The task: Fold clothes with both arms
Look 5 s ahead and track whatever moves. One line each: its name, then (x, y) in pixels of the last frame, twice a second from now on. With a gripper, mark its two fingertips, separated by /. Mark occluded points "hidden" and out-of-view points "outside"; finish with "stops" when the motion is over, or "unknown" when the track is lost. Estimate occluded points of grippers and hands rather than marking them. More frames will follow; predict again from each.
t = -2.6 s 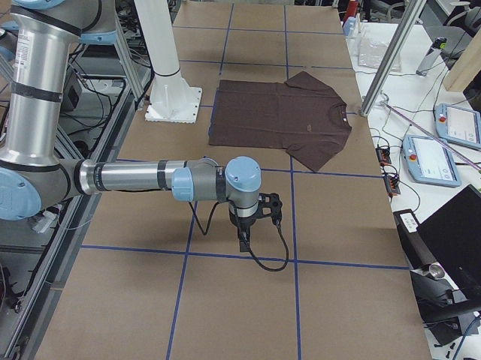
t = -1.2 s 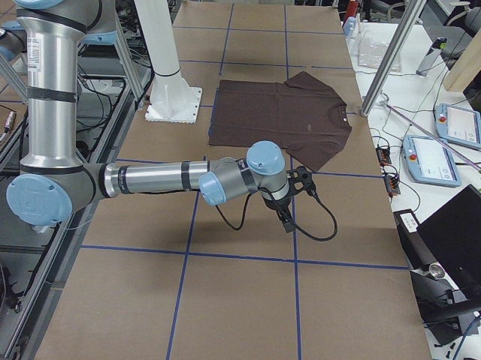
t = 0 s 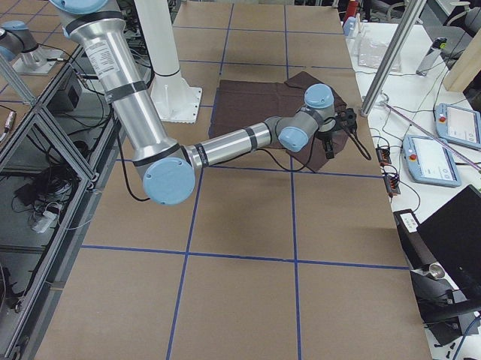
robot's right gripper: (326, 139)/(328, 155) (320, 150)/(320, 163) (318, 159)/(318, 169) (317, 163)/(318, 173) (317, 163)/(317, 172) (317, 168)/(317, 168) (318, 168)/(319, 172) (316, 167)/(317, 175) (316, 168)/(317, 173) (318, 165)/(318, 166) (321, 140)/(321, 140)

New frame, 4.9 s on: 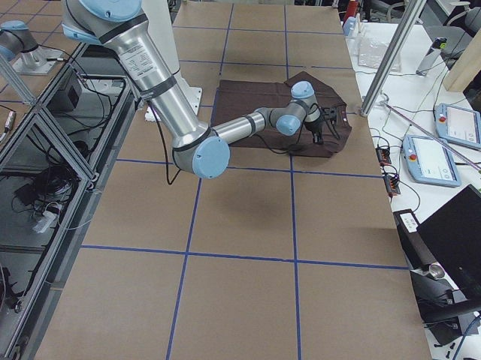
robot's left gripper: outside outside outside outside/(288, 2) (299, 25)/(296, 29) (303, 53)/(303, 57) (304, 67)/(305, 71) (304, 70)/(305, 73) stops
robot's right gripper: (321, 144)/(321, 144) (317, 127)/(317, 127) (317, 122)/(316, 128) (326, 116)/(328, 131) (328, 142)/(336, 161) (322, 166)/(331, 188) (318, 170)/(327, 192) (317, 170)/(325, 192) stops

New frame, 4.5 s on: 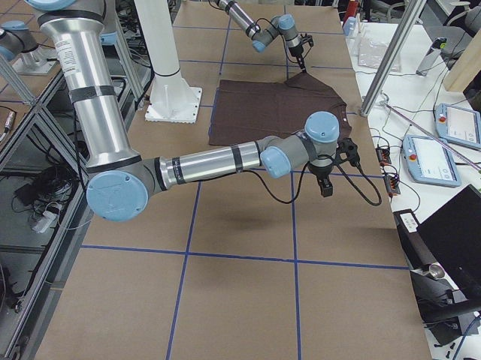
robot's left gripper: (303, 72)/(304, 75) (304, 74)/(304, 74) (304, 72)/(304, 75) (304, 72)/(304, 75) (303, 72)/(303, 75) (303, 73)/(303, 75) (304, 74)/(304, 74) (307, 73)/(307, 74) (307, 83)/(307, 83) (306, 84)/(306, 87) (294, 70)/(292, 78)
robot's right gripper: (316, 171)/(324, 193) (315, 172)/(323, 195) (315, 172)/(323, 195) (314, 173)/(323, 195) (314, 173)/(322, 195) (314, 173)/(322, 196) (314, 174)/(322, 196) (315, 172)/(323, 194) (316, 171)/(324, 193) (317, 168)/(324, 190) (303, 141)/(305, 160)

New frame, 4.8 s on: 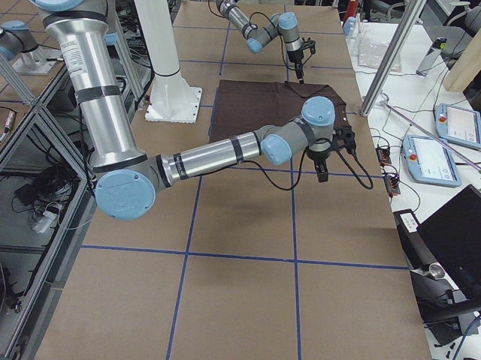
robot's left gripper: (299, 76)/(299, 83) (279, 67)/(276, 73) (248, 68)/(246, 73) (229, 77)/(228, 82) (225, 78)/(225, 83) (223, 79)/(223, 83) (222, 80)/(222, 84) stops
robot's right gripper: (313, 152)/(317, 173) (276, 127)/(274, 145) (235, 118)/(230, 134) (223, 122)/(217, 138) stops

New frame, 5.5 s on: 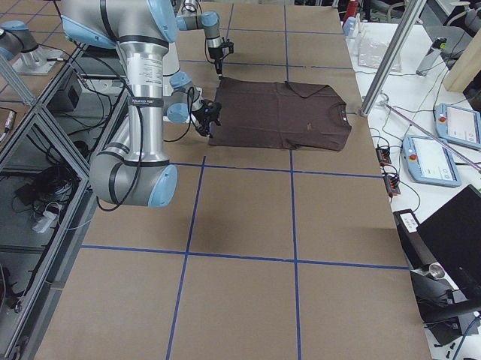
dark brown T-shirt: (280, 115) (280, 115) (279, 115) (279, 115) (279, 114) (272, 113) (265, 112) (263, 111) (269, 112) (273, 112) (275, 113)
robot's left gripper: (221, 81)/(221, 81) (222, 81)/(222, 81) (222, 81)/(222, 81) (222, 81)/(222, 81) (222, 78)/(222, 78) (210, 50)/(210, 50) (214, 45)/(214, 46) (254, 58)/(254, 58) (279, 64)/(279, 64) (290, 74)/(290, 75) (295, 79)/(295, 79)
robot's right gripper: (219, 126)/(212, 138) (217, 135)/(211, 146) (216, 139)/(211, 148) (214, 142)/(213, 144) (213, 137)/(212, 138) (197, 108)/(197, 108) (201, 104)/(201, 104) (233, 110)/(233, 110) (260, 115)/(260, 116) (282, 127)/(281, 127) (293, 140)/(293, 140)

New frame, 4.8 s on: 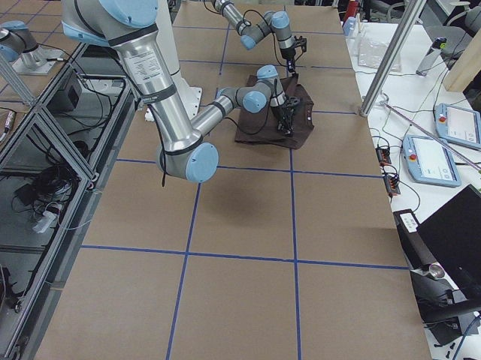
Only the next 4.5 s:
dark brown T-shirt: (275, 112) (275, 113) (276, 113) (276, 113) (276, 113) (276, 113) (276, 113) (276, 113) (283, 105) (292, 95)
robot's left gripper: (294, 78)/(294, 78) (296, 80)/(296, 80) (297, 79)/(296, 81) (291, 67)/(286, 75) (268, 68)/(266, 73) (256, 78)/(255, 81) (254, 80)/(254, 82) (254, 80)/(254, 81) (271, 70)/(271, 70) (304, 63)/(304, 63)
robot's right gripper: (291, 136)/(291, 136) (294, 142)/(294, 143) (294, 144)/(292, 147) (294, 132)/(290, 146) stops

